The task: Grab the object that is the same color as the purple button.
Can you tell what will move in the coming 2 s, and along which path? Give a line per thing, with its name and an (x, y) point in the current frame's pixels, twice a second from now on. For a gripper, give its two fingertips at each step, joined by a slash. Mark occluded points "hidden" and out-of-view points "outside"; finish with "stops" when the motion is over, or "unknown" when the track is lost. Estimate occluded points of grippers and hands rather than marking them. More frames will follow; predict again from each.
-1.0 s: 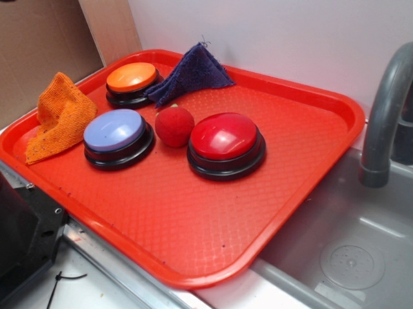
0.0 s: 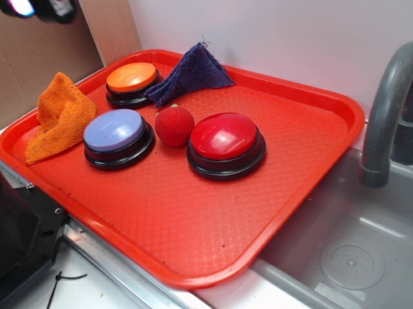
robot's right gripper: (36, 18)/(69, 22) (103, 40)/(139, 46) (153, 60)/(185, 67) (181, 64)/(207, 72) (193, 72)/(207, 77)

